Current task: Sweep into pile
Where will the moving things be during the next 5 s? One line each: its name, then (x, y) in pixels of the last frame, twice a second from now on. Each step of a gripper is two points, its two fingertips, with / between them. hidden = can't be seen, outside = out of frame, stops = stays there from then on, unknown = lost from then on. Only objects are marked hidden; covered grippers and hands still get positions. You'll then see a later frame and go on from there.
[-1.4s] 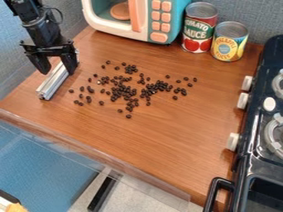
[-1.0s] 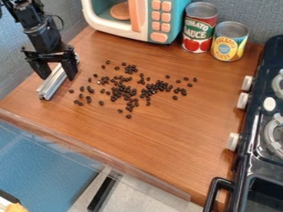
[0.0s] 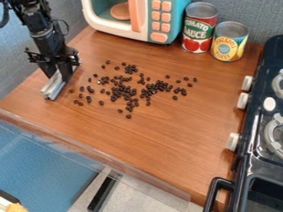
silver metal bar: (61, 75) (73, 70) (85, 65) (122, 72) (167, 79) (193, 74) (205, 65) (214, 75) (217, 78) (196, 82) (174, 87)
black robot gripper: (53, 79)/(66, 81) (63, 74)/(78, 76) (74, 69)/(91, 70) (114, 77)/(131, 77) (161, 85)/(178, 83) (187, 81)/(204, 76) (200, 73)/(217, 66) (208, 81)/(224, 76) (211, 85)/(227, 79) (190, 89)/(206, 83) (167, 93)/(184, 88)

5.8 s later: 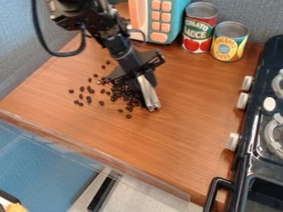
silver metal bar: (143, 86) (118, 87) (101, 91) (98, 88) (115, 69) (131, 66) (141, 64) (139, 64) (127, 70) (109, 76) (92, 83)
black beans: (118, 89) (103, 92) (92, 96) (89, 96) (89, 96) (89, 96) (89, 96) (89, 96) (88, 97) (87, 97) (86, 97)
black robot gripper: (137, 92)/(154, 86) (111, 94)/(129, 88) (93, 97)/(111, 91) (91, 95)/(109, 88) (110, 79)/(126, 69) (126, 75)/(141, 67) (135, 72)/(150, 64) (133, 71)/(148, 63) (121, 77)/(136, 69) (103, 84)/(119, 75) (85, 92)/(102, 81)

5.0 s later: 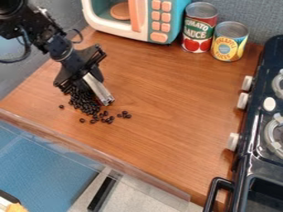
silver metal bar: (92, 83) (93, 75) (125, 75) (148, 85) (148, 98) (129, 103) (112, 106) (105, 106) (113, 81) (131, 76) (138, 81)
black robot gripper: (85, 92)/(102, 81) (89, 86)/(104, 75) (122, 85)/(137, 74) (143, 95)/(160, 86) (141, 107)/(159, 99) (123, 112)/(140, 103) (105, 114)/(123, 106) (98, 115)/(115, 106) (109, 92)/(126, 81) (126, 87)/(143, 77) (128, 90)/(149, 78)

